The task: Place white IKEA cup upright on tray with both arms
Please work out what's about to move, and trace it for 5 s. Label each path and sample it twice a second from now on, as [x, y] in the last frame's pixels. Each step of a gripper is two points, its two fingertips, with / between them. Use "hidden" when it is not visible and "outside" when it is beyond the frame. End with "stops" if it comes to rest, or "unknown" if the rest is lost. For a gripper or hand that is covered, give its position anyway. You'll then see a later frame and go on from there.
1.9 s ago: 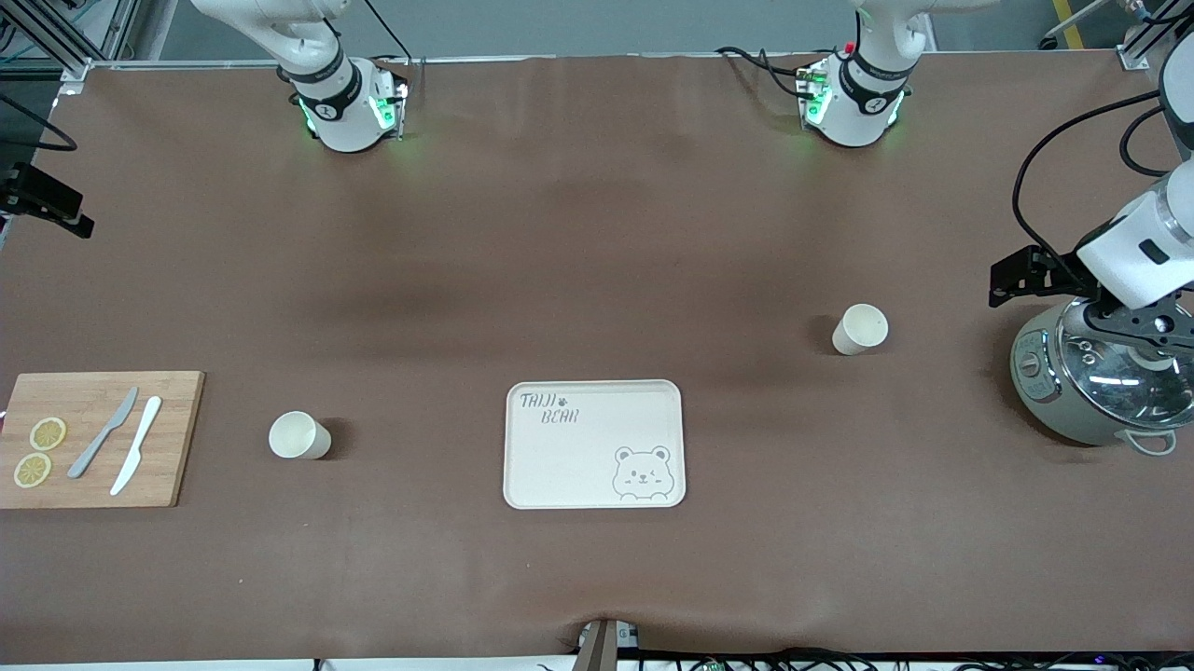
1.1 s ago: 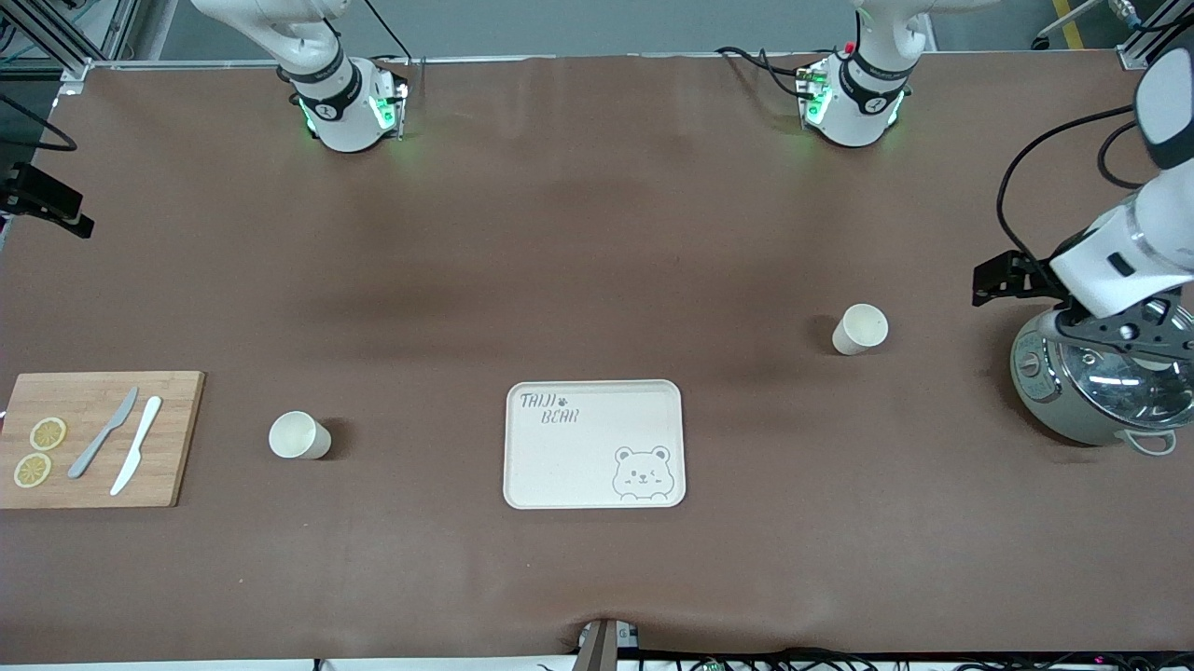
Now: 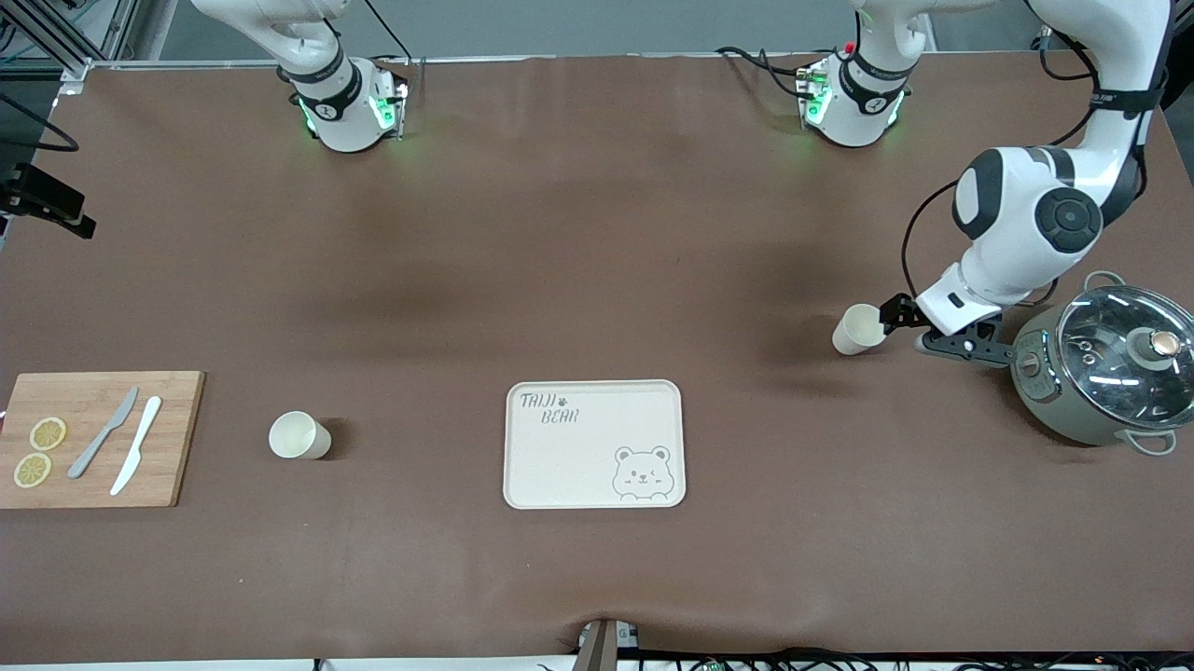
white cup: [860, 330] [860, 330] [860, 330] [859, 330] [853, 332] [854, 350] [789, 383] [705, 413] [669, 409] [636, 405] [634, 405]
robot's left gripper: [888, 331]/[941, 341] [876, 328]/[928, 337] [865, 332]/[915, 342] [855, 337]/[901, 345] [855, 342]/[866, 344] [866, 360]/[868, 360] [804, 389]/[806, 389] [711, 416]/[714, 415] [654, 393]/[655, 393] [647, 407]/[649, 406] [632, 415]/[659, 408]
robot's right gripper: [8, 230]/[91, 232] [12, 233]/[94, 235] [12, 233]/[94, 235] [14, 233]/[96, 235] [15, 234]/[97, 236] [20, 241]/[101, 243] [61, 301]/[136, 299] [126, 389]/[190, 388] [173, 436]/[232, 431] [213, 456]/[268, 448] [220, 446]/[273, 433]

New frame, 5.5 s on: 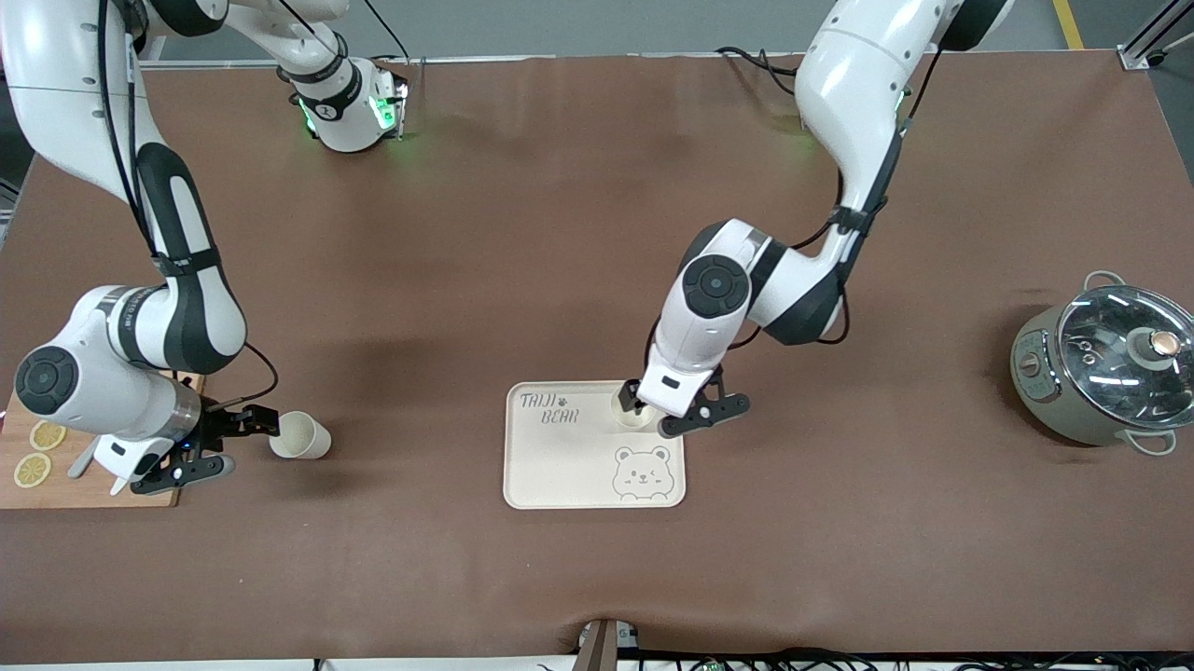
white cup: [298, 436] [298, 436] [298, 436] [298, 436] [298, 436] [298, 436] [312, 437] [344, 439] [376, 442] [467, 431] [486, 441]
robot's left gripper: [639, 408]/[690, 392] [763, 436]/[821, 421] [922, 460]/[986, 449] [1038, 372]/[1114, 368] [1026, 286]/[1107, 291] [1010, 255]/[1091, 263] [1002, 255]/[1082, 264] [987, 261]/[1070, 271] stops
robot's right gripper: [222, 445]/[274, 431] [225, 450]/[278, 436] [232, 452]/[284, 438] [245, 448]/[295, 435] [255, 440]/[303, 428] [264, 440]/[300, 431] [284, 437]/[286, 437] [289, 444]/[290, 444] [355, 444]/[357, 444] [450, 427]/[452, 428] [471, 440]/[473, 441]

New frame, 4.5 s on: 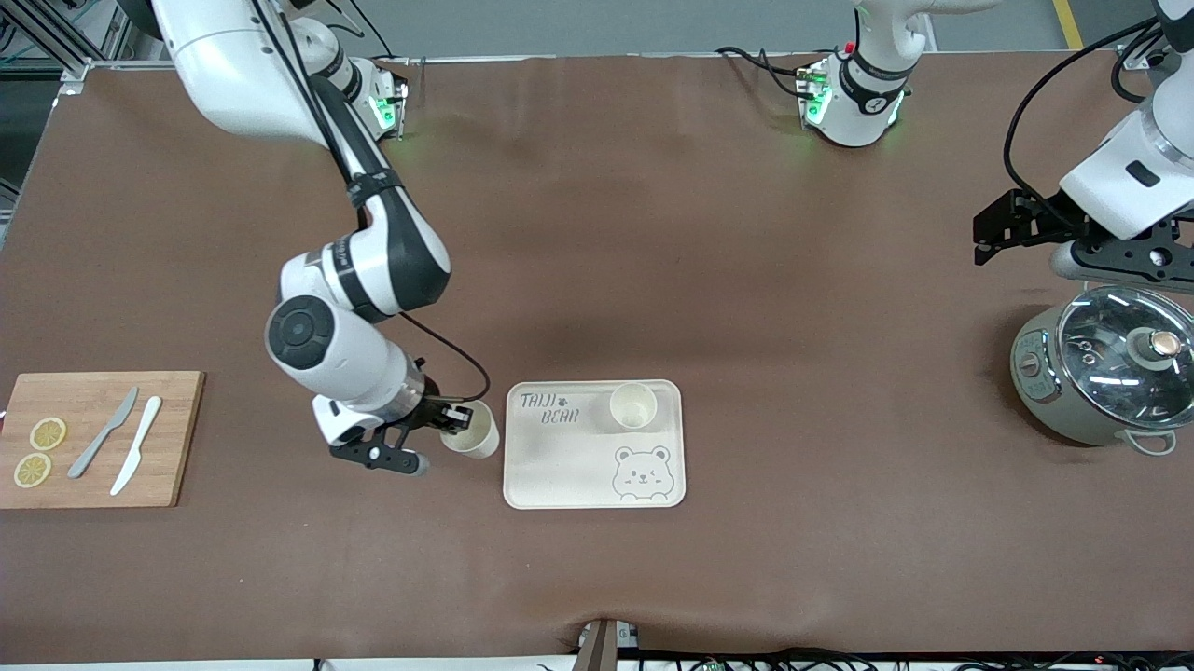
white cup: [470, 431] [487, 442] [520, 440] [523, 441] [527, 442] stops
robot's left gripper: [980, 259]/[1065, 272] [980, 260]/[1064, 272] [979, 261]/[1062, 274] [977, 264]/[1060, 276] [975, 266]/[1058, 279] [974, 268]/[1056, 281] [974, 270]/[1057, 282] [974, 271]/[1057, 283] [975, 274]/[1058, 287] stops
robot's right gripper: [452, 427]/[454, 427] [471, 441]/[473, 441] [506, 439]/[507, 439] [510, 441]/[511, 442] [512, 440]/[514, 440] [515, 438]/[517, 439] [503, 438]/[530, 444] [478, 424]/[531, 434] [368, 297]/[435, 303] [178, 213]/[248, 216] [45, 205]/[117, 208]

